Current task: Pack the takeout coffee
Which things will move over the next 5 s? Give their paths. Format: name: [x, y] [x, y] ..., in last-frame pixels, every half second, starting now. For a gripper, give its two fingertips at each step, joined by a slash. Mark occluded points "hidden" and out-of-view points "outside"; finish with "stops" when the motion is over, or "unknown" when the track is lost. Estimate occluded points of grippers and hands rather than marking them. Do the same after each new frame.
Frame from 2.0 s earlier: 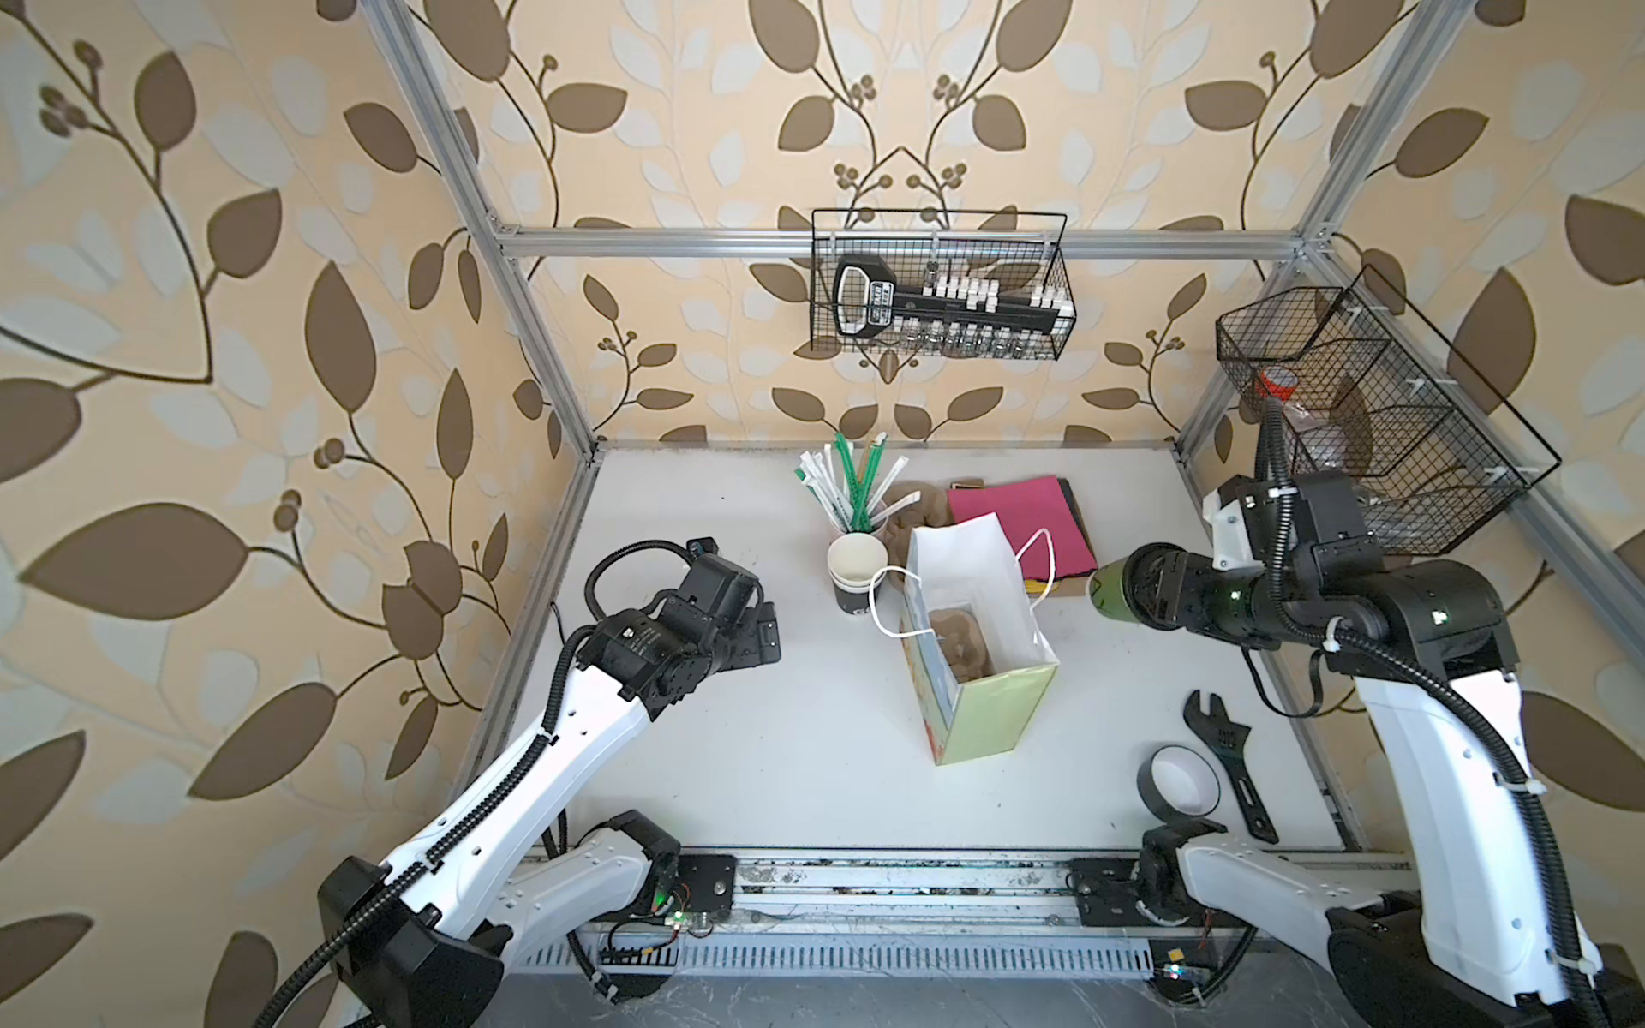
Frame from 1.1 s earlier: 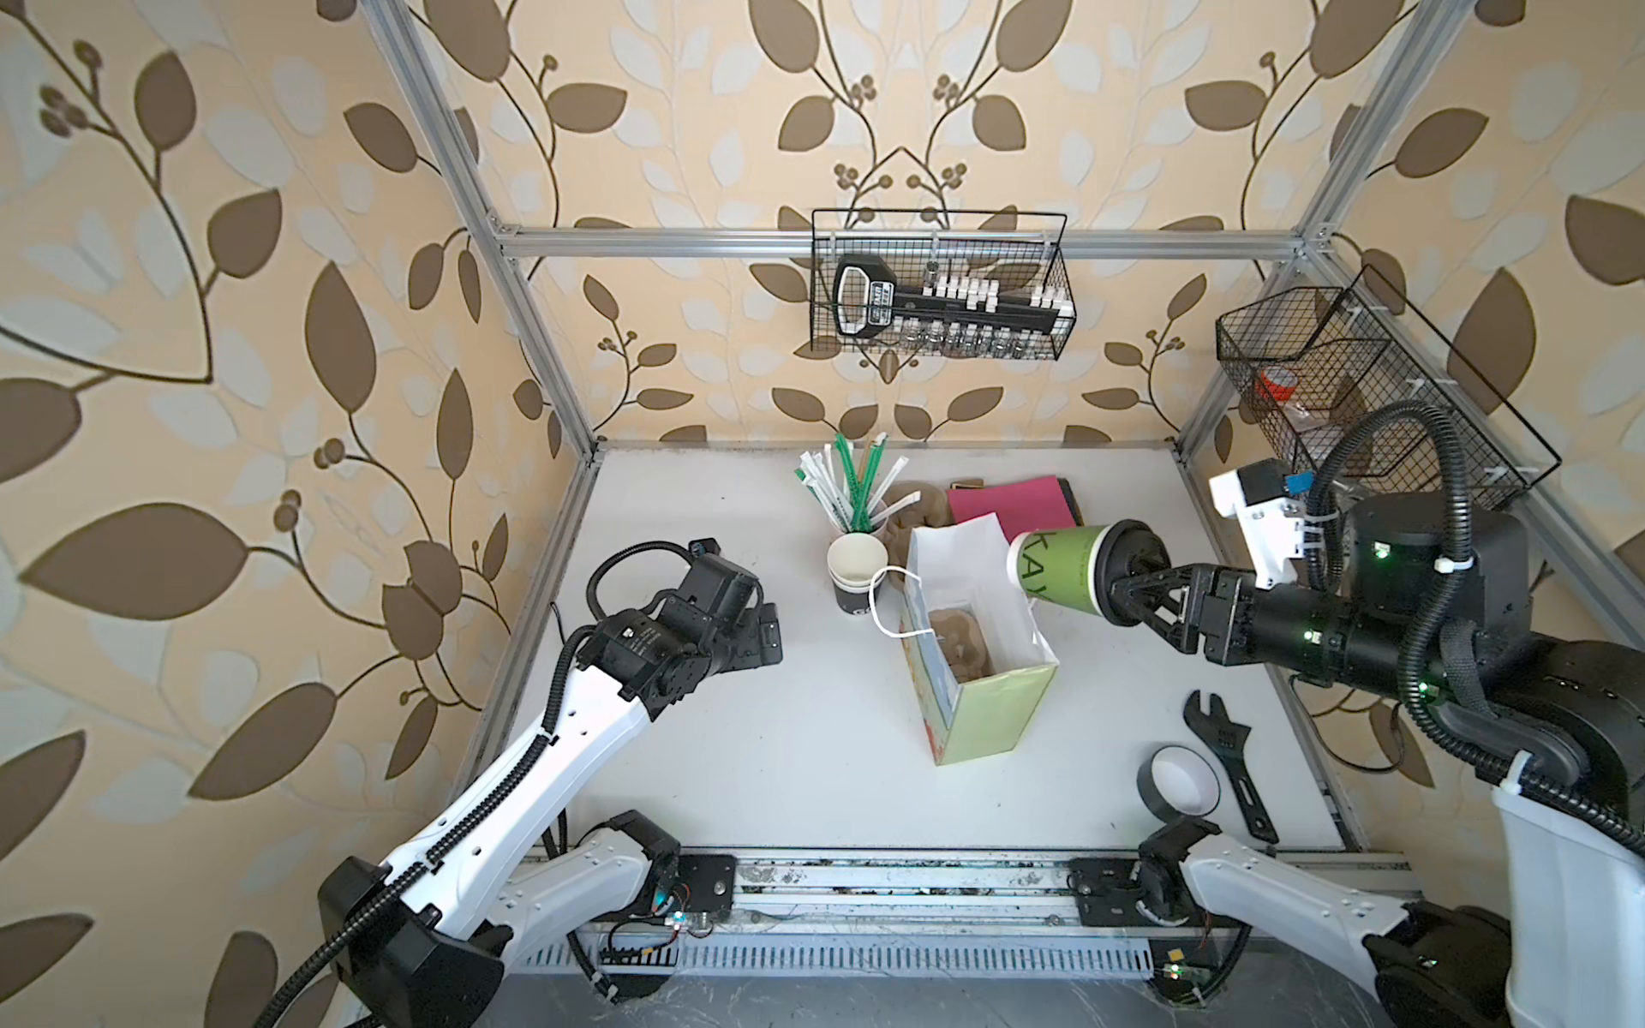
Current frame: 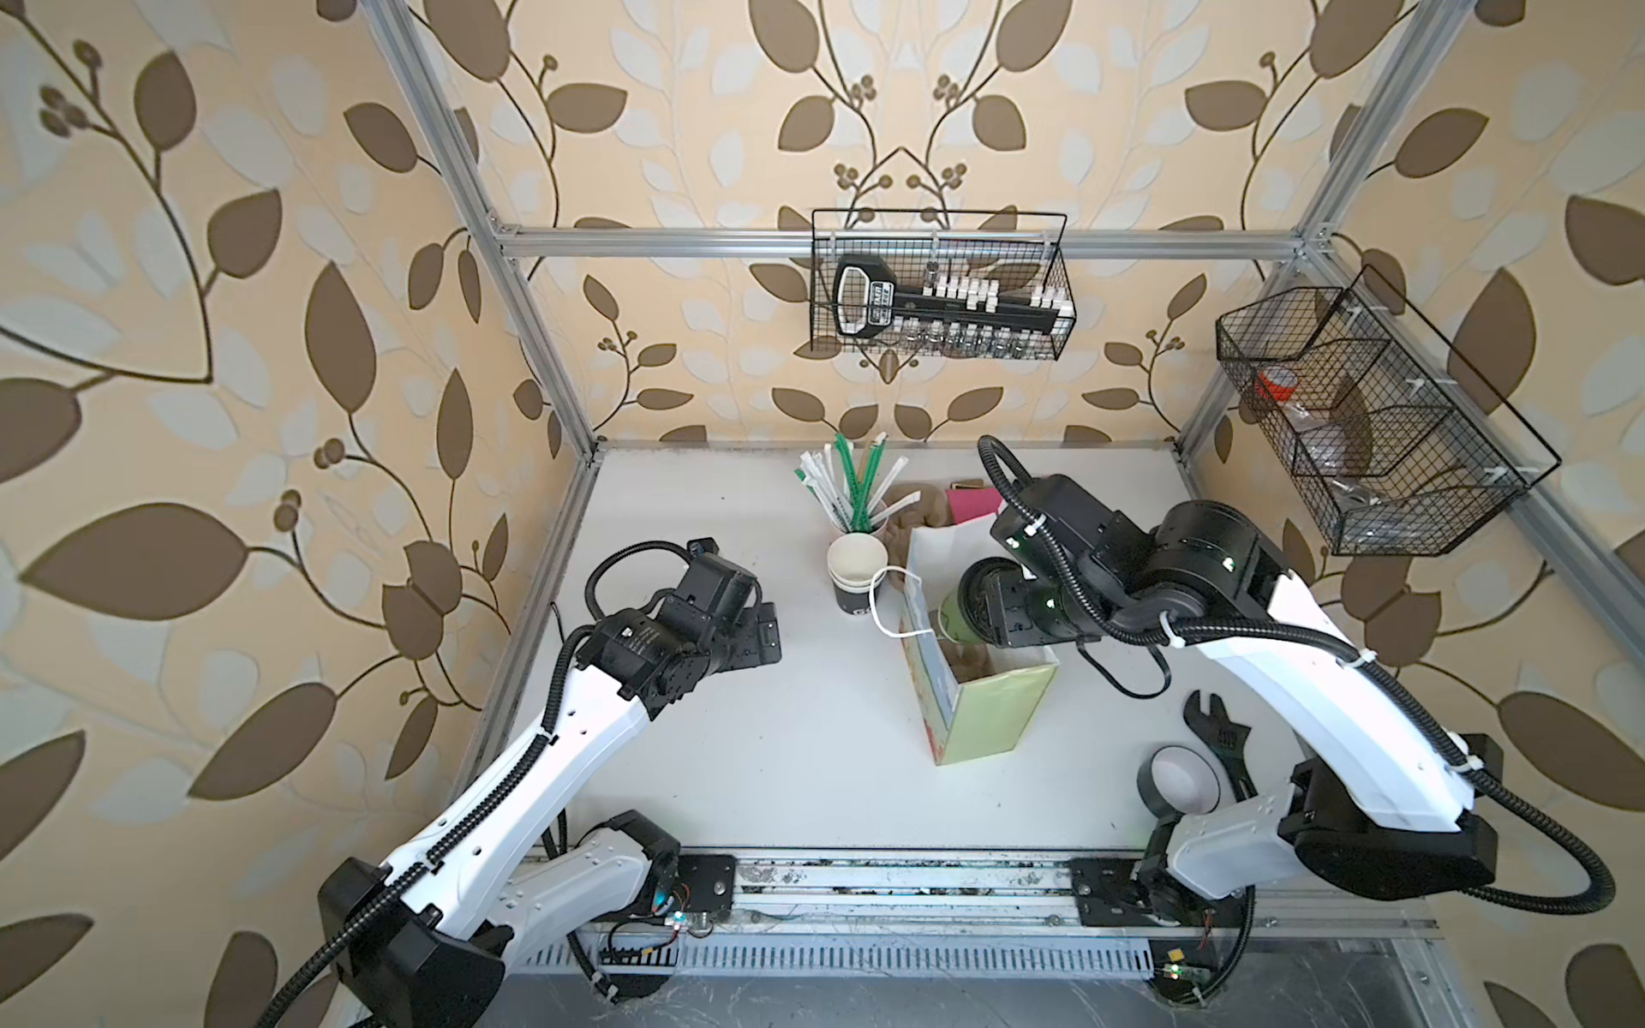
robot's right gripper: [981, 615]/[1027, 611] [972, 637]/[1015, 628] [963, 645]/[1005, 636] [958, 654]/[998, 645] [965, 671]/[1004, 663] [959, 684]/[998, 676] [958, 688]/[996, 681] [962, 693]/[1000, 686] stops

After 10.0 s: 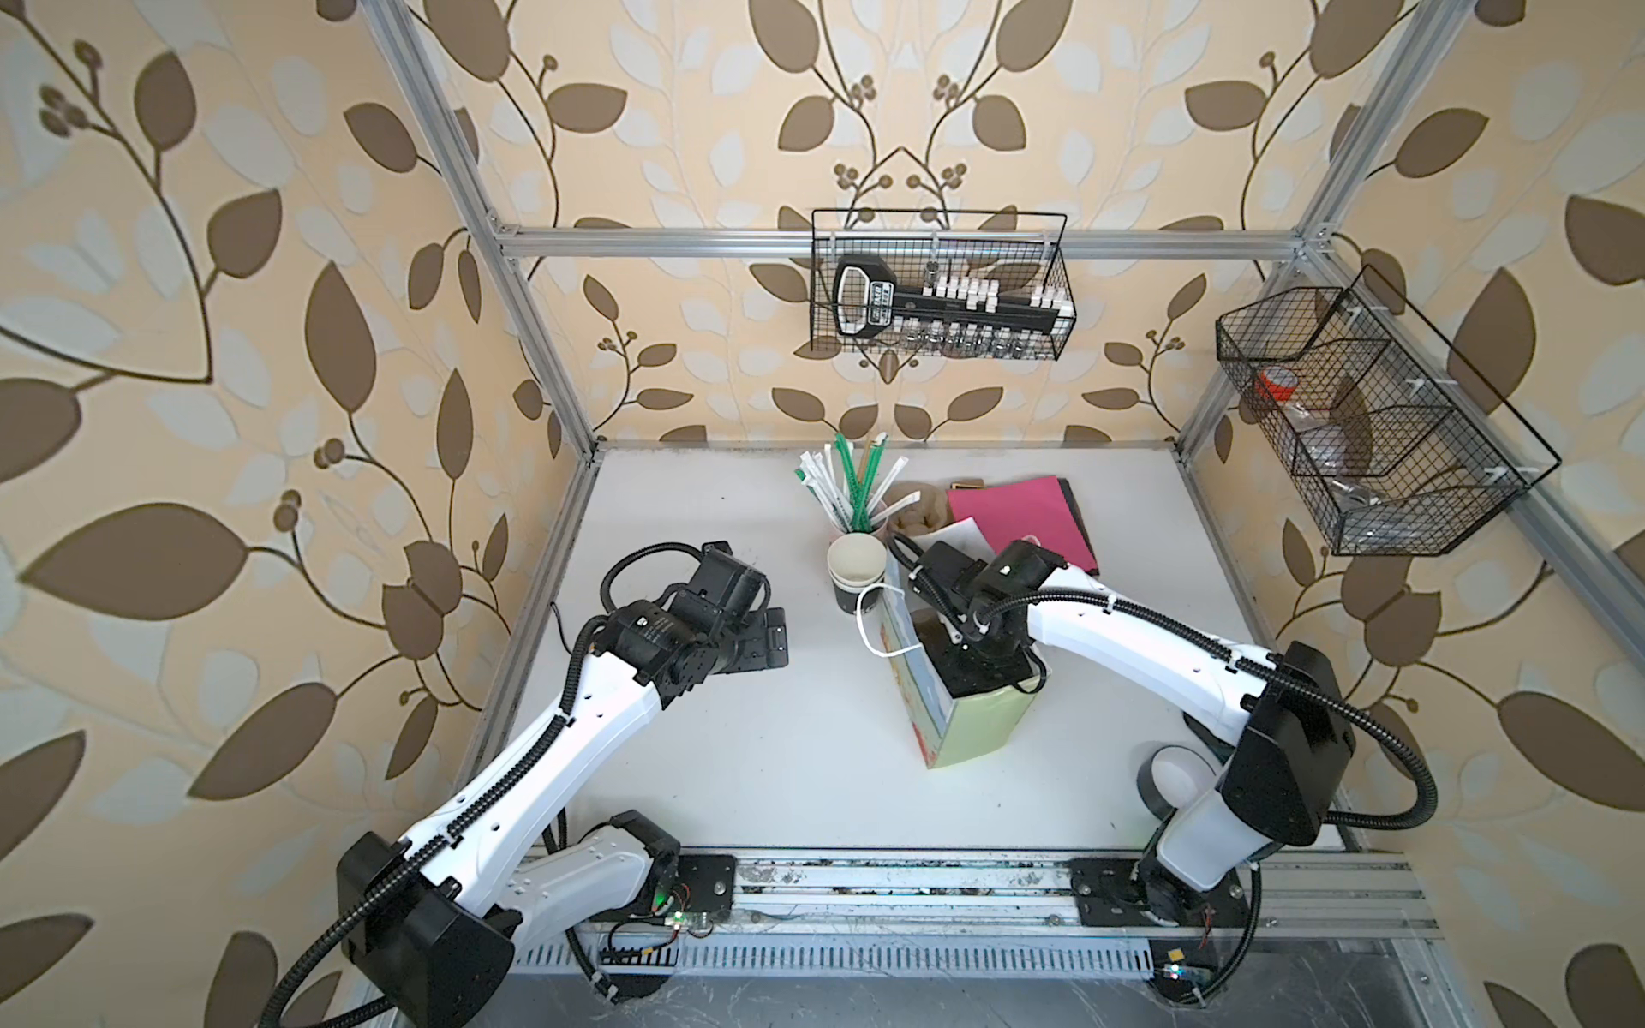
brown pulp cup carrier: [951, 655] [951, 655] [951, 655] [951, 655] [951, 655] [951, 655] [947, 655] [947, 656] [960, 659] [985, 663] [989, 661]
robot's right gripper: [948, 703]/[983, 696] [948, 704]/[983, 697] [946, 706]/[985, 698] [942, 712]/[992, 700] [933, 705]/[989, 692] [930, 700]/[992, 685] [924, 692]/[991, 676] [922, 690]/[991, 673] [920, 672]/[990, 657] [921, 658]/[992, 644] [925, 647]/[996, 636]

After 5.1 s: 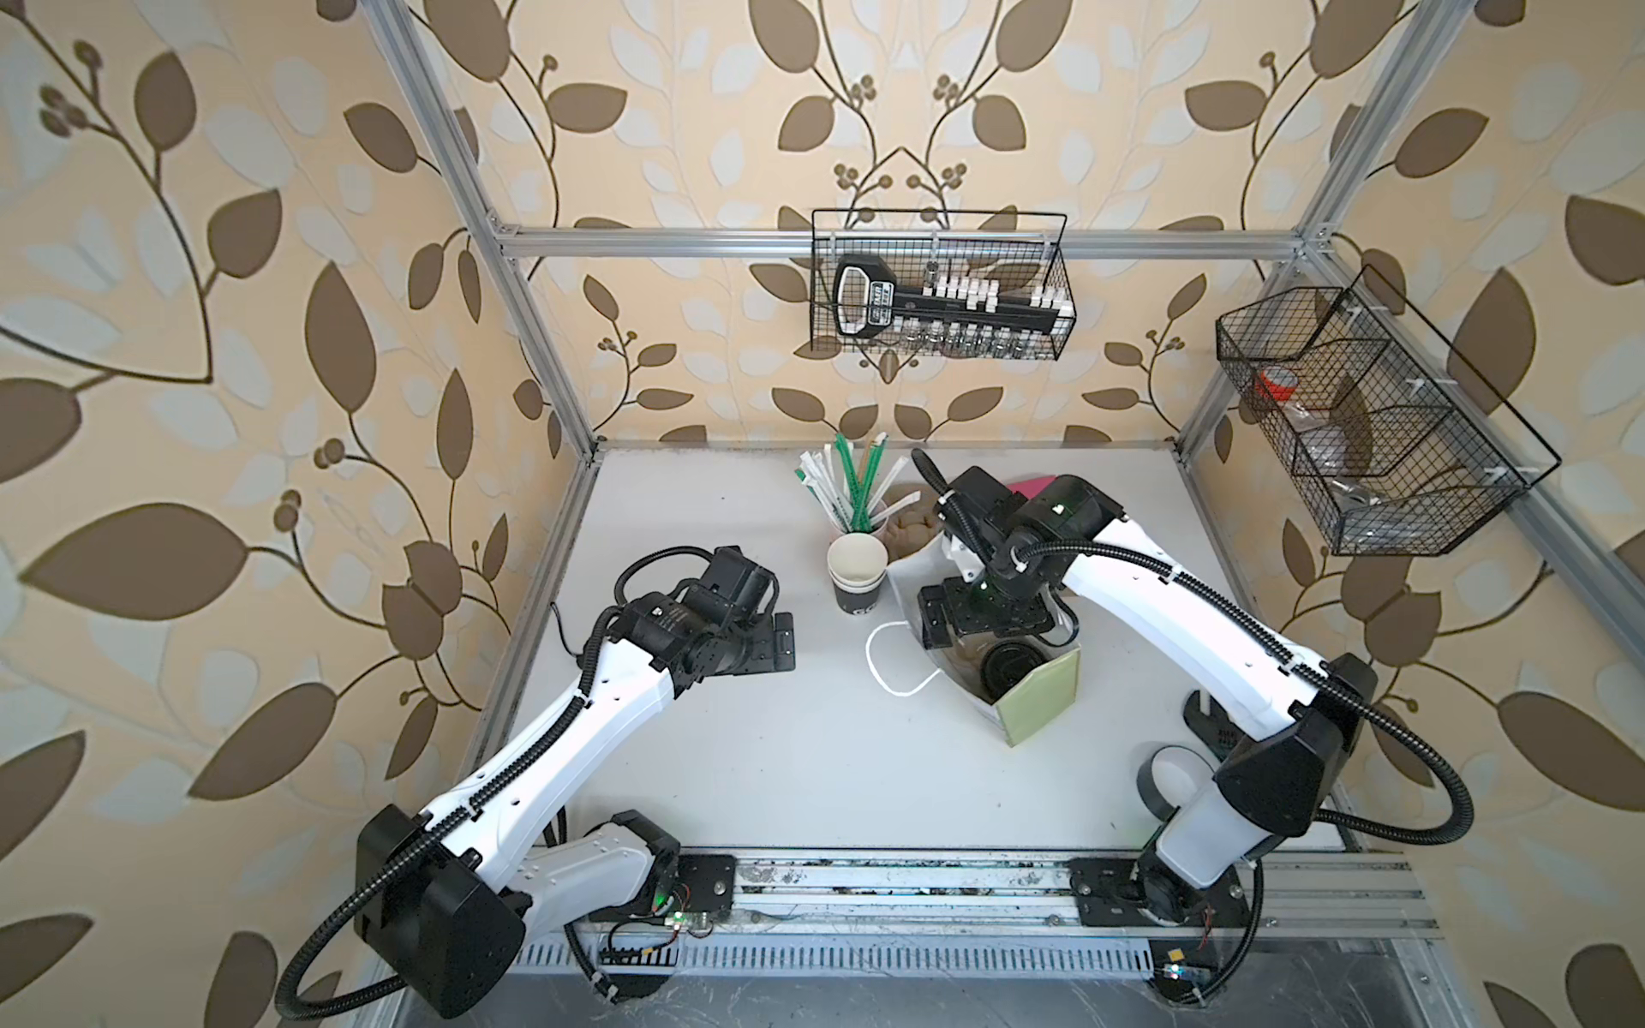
green coffee cup with black lid: [1010, 676] [1017, 674] [1024, 672] [1028, 671] [1028, 671] [1028, 671] [1022, 674] [1002, 684] hidden [974, 704] [974, 704]
paper bag with white handles: [992, 642] [1001, 642] [1010, 642] [1015, 642] [1015, 642] [1016, 642] [1013, 643] [980, 654] [950, 669] stops
robot's left gripper: [715, 651]/[785, 645] [719, 653]/[789, 647] [720, 653]/[790, 647] [738, 651]/[806, 644] [806, 660]/[861, 635] [890, 654]/[948, 633] [947, 628]/[954, 625] [960, 607]/[961, 607] [914, 635]/[948, 621] [793, 568]/[863, 554] [770, 523]/[817, 496]
robot's right gripper: [927, 643]/[998, 634] [941, 614]/[1009, 610] [950, 588]/[1016, 591] [957, 561]/[1020, 568] [962, 563]/[1026, 570] [964, 564]/[1028, 571] [967, 564]/[1030, 571] [970, 564]/[1033, 571] [975, 557]/[1039, 563] [1035, 529]/[1098, 543] [1038, 572]/[1100, 583]

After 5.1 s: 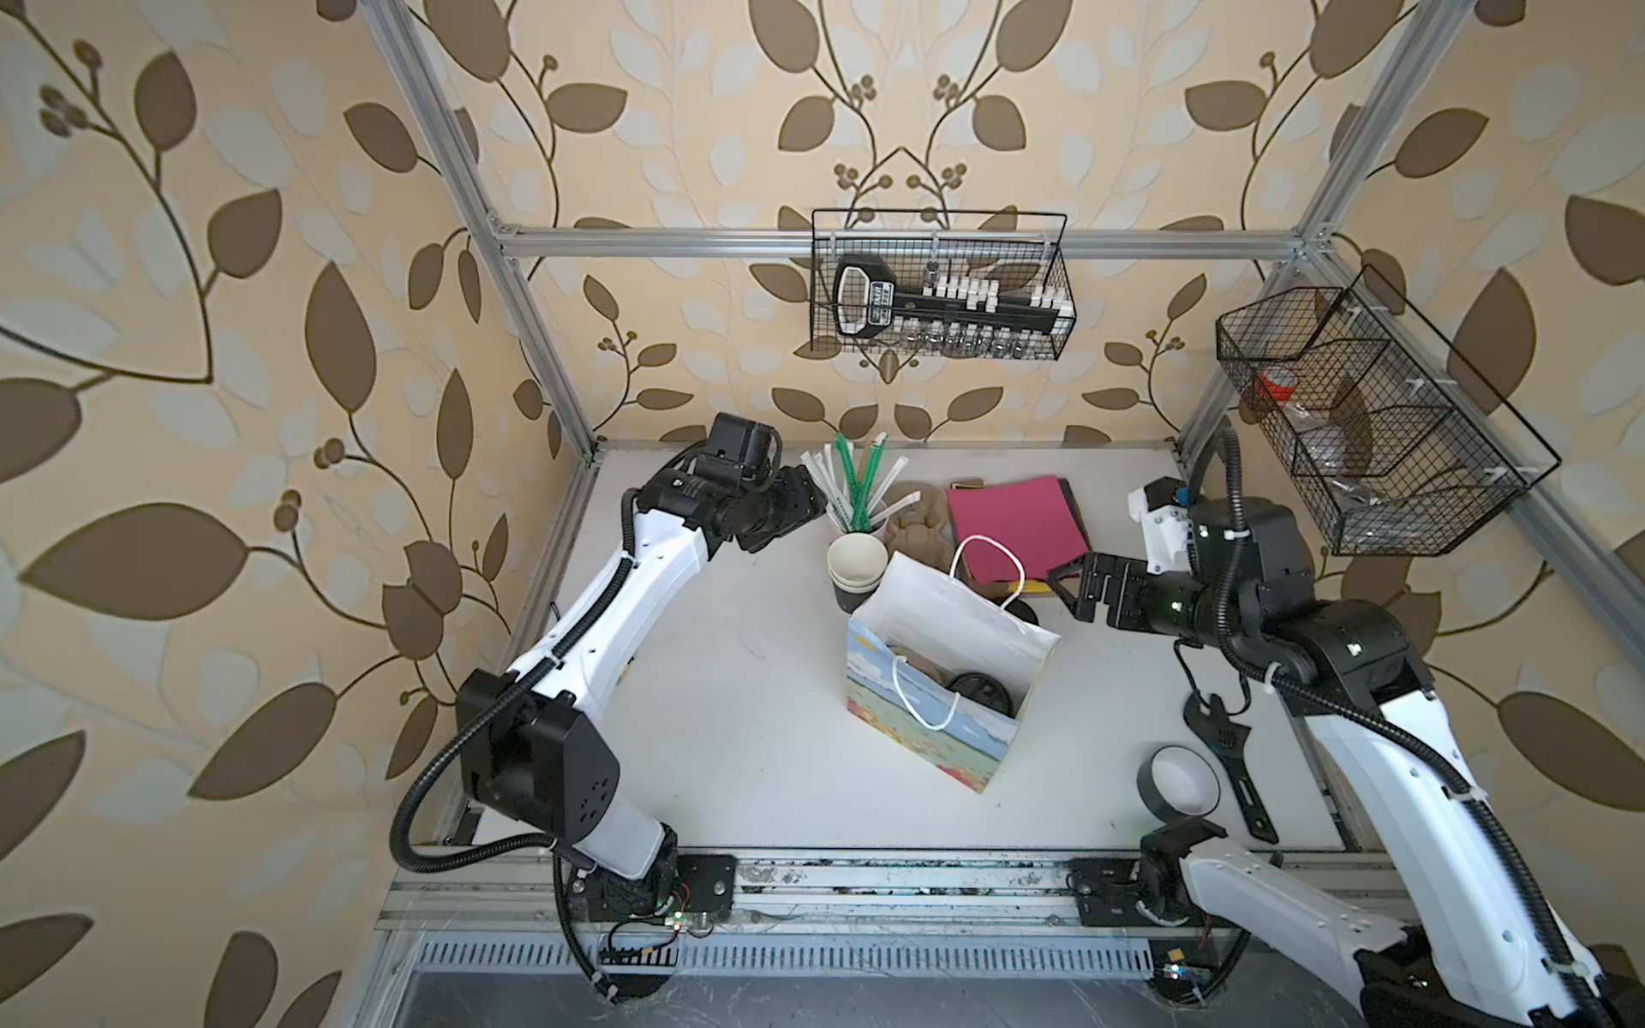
white wrapped straw: [835, 506] [835, 506] [838, 506] [840, 506] [843, 506] [844, 496] [844, 479] [827, 450] [812, 479] [869, 602] [881, 613]
robot's left gripper: [782, 522]/[823, 498] [801, 501]/[824, 486] [809, 489]/[820, 483] [815, 483]/[817, 482] [821, 484]/[823, 483] [825, 463]/[826, 462] [822, 433]/[824, 432] [797, 396]/[799, 396] [727, 454]/[728, 454] [825, 562]/[827, 562] [882, 584]/[888, 585]
robot's right gripper: [1050, 576]/[1114, 587] [1102, 625]/[1177, 633] [1107, 648]/[1183, 656] [1111, 649]/[1187, 656] [1110, 648]/[1185, 655] [1110, 648]/[1185, 655] [1108, 649]/[1183, 655] [1105, 649]/[1180, 655] [1101, 648]/[1176, 654] [1095, 647]/[1170, 652] [1078, 640]/[1154, 646]

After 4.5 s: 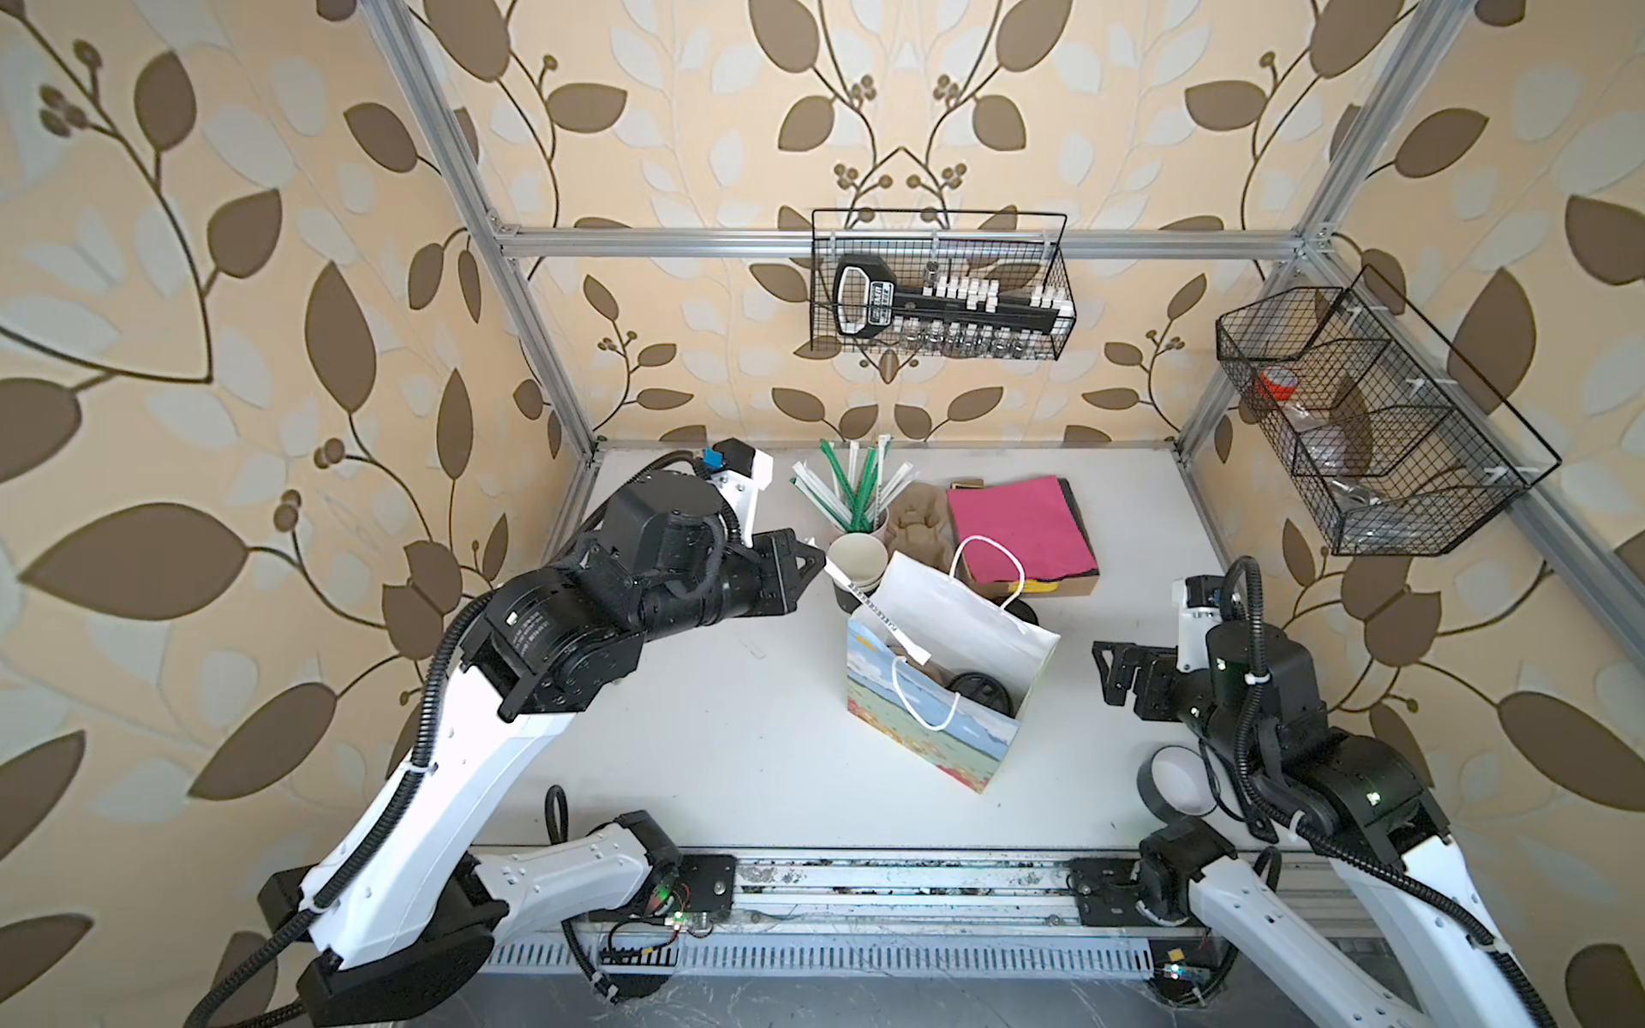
white wrapped straw: [869, 601] [880, 612] [892, 622] stops
robot's left gripper: [821, 559]/[823, 558] [881, 583]/[885, 583] [853, 558]/[915, 570] [720, 546]/[803, 560] [690, 569]/[774, 573] stops
robot's right gripper: [1096, 647]/[1171, 652] [1079, 642]/[1155, 648] [1063, 590]/[1136, 606] [1027, 547]/[1082, 561] [1008, 537]/[1046, 545] [1019, 544]/[1039, 549] [1027, 544]/[1031, 545] [1030, 538]/[1031, 538] [1035, 528]/[1036, 529] [1039, 529]/[1045, 532] [1037, 526]/[1073, 542]

